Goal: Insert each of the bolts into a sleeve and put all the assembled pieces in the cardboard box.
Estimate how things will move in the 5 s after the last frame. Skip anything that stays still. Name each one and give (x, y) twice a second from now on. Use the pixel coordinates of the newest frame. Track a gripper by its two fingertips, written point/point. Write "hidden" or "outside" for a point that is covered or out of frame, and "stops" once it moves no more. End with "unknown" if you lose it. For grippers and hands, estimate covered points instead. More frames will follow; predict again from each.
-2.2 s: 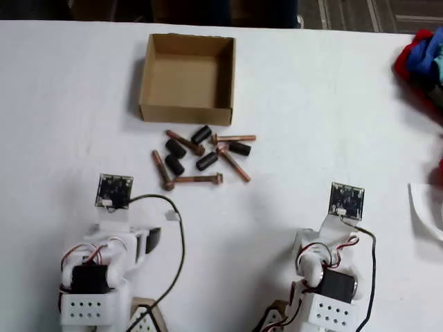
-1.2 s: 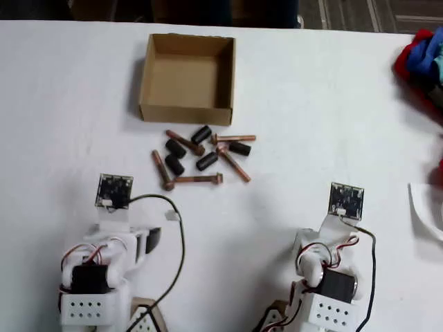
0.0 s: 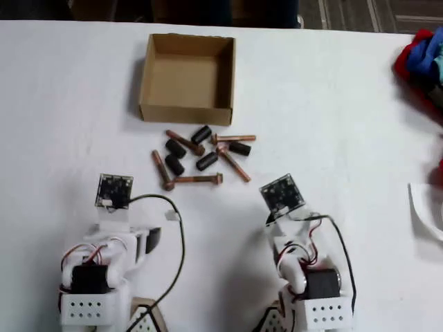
right gripper: (271, 218)/(284, 213) (264, 192)/(281, 184) (243, 197)/(267, 183) (237, 179)/(263, 164) (237, 159)/(263, 145) (237, 149)/(258, 134) (249, 151)/(264, 137) (252, 154)/(266, 142) (244, 153)/(259, 142) (236, 155)/(252, 144) (253, 159)/(270, 148)

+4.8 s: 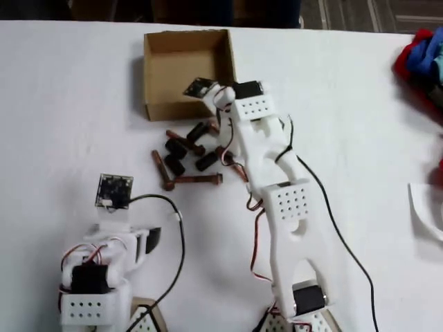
black sleeve: hidden (278, 168) (302, 199) (304, 209) (306, 208) (301, 196) (282, 173) (281, 168) stops
right gripper: (235, 157)/(252, 145) (279, 161)/(297, 151) (305, 173)/(330, 168) (299, 206)/(329, 196) (296, 217)/(321, 209) (292, 206)/(312, 197) (276, 181)/(294, 172) (274, 171)/(295, 163) (277, 170)/(293, 160) (279, 176)/(290, 161) (277, 174)/(289, 161)

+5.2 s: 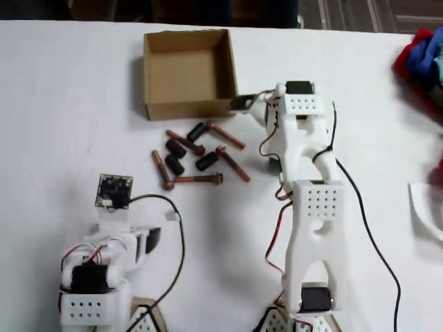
black sleeve: (280, 167) (277, 165) (277, 166) (284, 167) (291, 167) hidden hidden hidden hidden hidden hidden
left gripper: (119, 234)/(159, 229) (119, 234)/(159, 229) (119, 234)/(159, 229) (119, 234)/(159, 229) (119, 234)/(159, 229) (119, 233)/(160, 228) (118, 225)/(157, 220) (114, 206)/(152, 204) (112, 191)/(146, 192) (119, 189)/(142, 192) (127, 187)/(138, 193)
right gripper: (276, 173)/(288, 161) (269, 169)/(287, 162) (270, 170)/(286, 160) (276, 171)/(293, 162) (295, 173)/(313, 166) (312, 177)/(329, 172) (310, 180)/(327, 174) (310, 180)/(327, 174) (312, 180)/(329, 174) (319, 180)/(336, 175) (326, 180)/(343, 175)

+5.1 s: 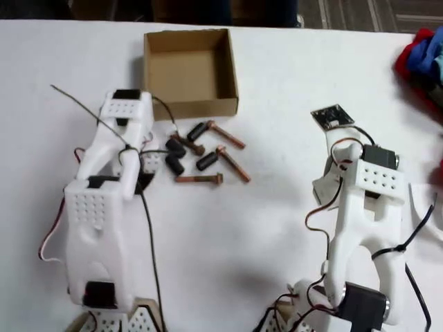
copper-coloured bolt: hidden (145, 160) (145, 160) (145, 160) (142, 163) (135, 170) (131, 183) (136, 204) (143, 215) stops
left gripper: (128, 186)/(137, 193) (113, 162)/(120, 168) (119, 169)/(136, 177) (127, 167)/(143, 173) (128, 168)/(141, 174) (117, 176)/(126, 185) (108, 188)/(112, 198) (110, 199)/(114, 208) (118, 203)/(135, 202) (118, 216)/(149, 202) (121, 224)/(148, 213)

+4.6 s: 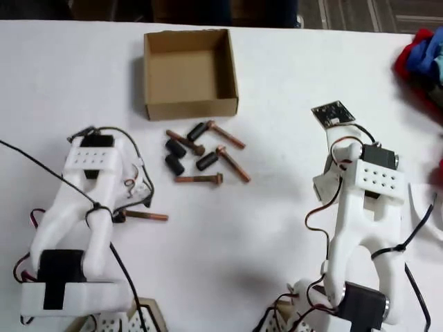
copper-coloured bolt: (143, 215) (143, 217) (130, 201) (127, 193) hidden (132, 202) (130, 202) (129, 203) (129, 202) (129, 201) (127, 184)
left gripper: (119, 221)/(148, 207) (122, 225)/(148, 215) (120, 195)/(138, 197) (124, 179)/(136, 186) (132, 192)/(143, 197) (131, 176)/(142, 181) (126, 179)/(138, 184) (125, 192)/(137, 196) (126, 196)/(138, 199) (126, 193)/(137, 196) (123, 175)/(133, 177)

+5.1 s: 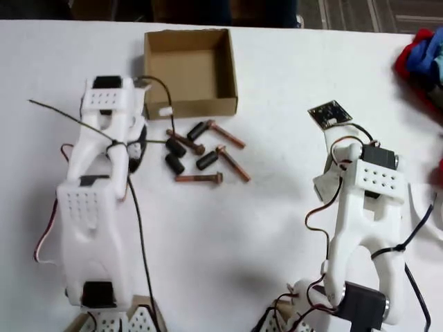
copper-coloured bolt: (126, 180) (129, 152) (155, 119) (183, 95) (206, 95) (208, 86) (221, 102) (221, 107) (232, 116) (226, 127) hidden
left gripper: (122, 171)/(132, 172) (125, 138)/(136, 140) (150, 114)/(162, 116) (177, 93)/(192, 95) (199, 93)/(213, 98) (201, 84)/(216, 89) (214, 100)/(228, 104) (215, 104)/(228, 109) (225, 114)/(238, 120) (220, 124)/(233, 130) (213, 129)/(226, 134)
right gripper: (327, 174)/(344, 169) (307, 152)/(323, 149) (248, 147)/(264, 140) (212, 145)/(227, 136) (213, 146)/(229, 137) (213, 147)/(230, 139) (218, 150)/(234, 140) stops

